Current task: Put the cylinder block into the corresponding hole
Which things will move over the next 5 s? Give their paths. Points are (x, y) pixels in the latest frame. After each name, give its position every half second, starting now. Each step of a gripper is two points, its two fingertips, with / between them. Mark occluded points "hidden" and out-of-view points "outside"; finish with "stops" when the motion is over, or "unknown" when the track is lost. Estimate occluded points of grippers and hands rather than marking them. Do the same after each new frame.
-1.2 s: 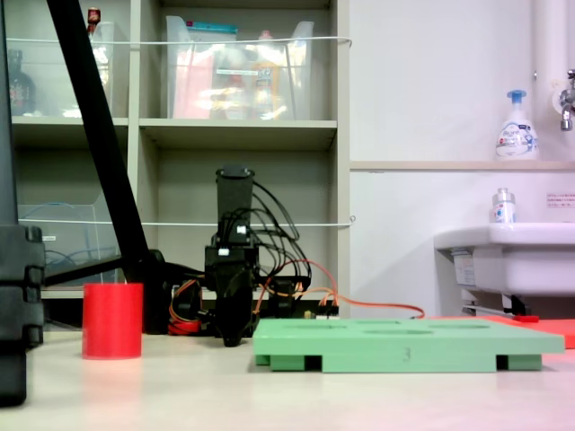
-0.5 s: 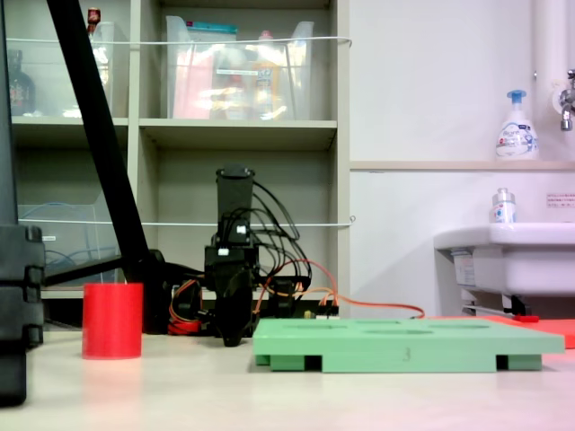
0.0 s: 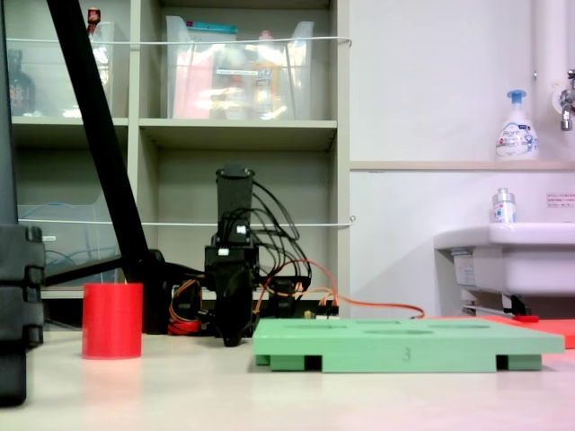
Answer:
red cylinder block: (112, 321) (112, 321) (112, 321) (112, 321) (112, 321) (112, 321) (108, 321) (97, 322) (88, 323) stops
black robot gripper: (235, 344)/(228, 344) (211, 313)/(186, 308) (191, 289)/(141, 270) (175, 324)/(120, 296) (148, 316)/(88, 302) (125, 312)/(61, 306) (114, 316)/(55, 310) (115, 318)/(79, 312) (113, 313)/(70, 308) (106, 309)/(54, 306) (98, 308)/(50, 306)

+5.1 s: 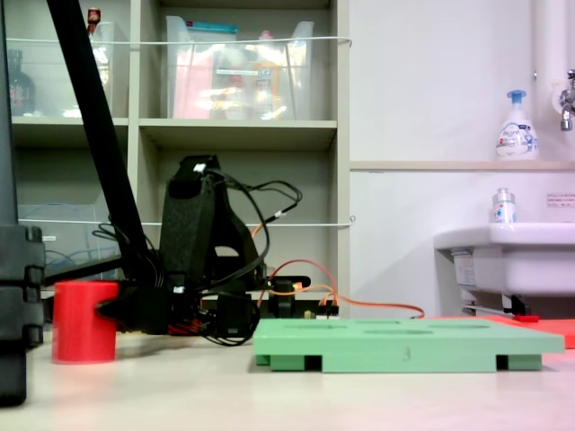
red cylinder block: (84, 321) (100, 303) (246, 209) (322, 221) (384, 250) (446, 280) (459, 294) (463, 307) (461, 318) stops
black robot gripper: (96, 308)/(49, 306) (112, 290)/(63, 286) (278, 203)/(213, 204) (357, 213)/(296, 214) (418, 240)/(365, 239) (480, 268)/(435, 264) (493, 284)/(450, 281) (481, 288)/(446, 286) (420, 260)/(411, 263) (338, 291)/(331, 293) (252, 331)/(245, 332)

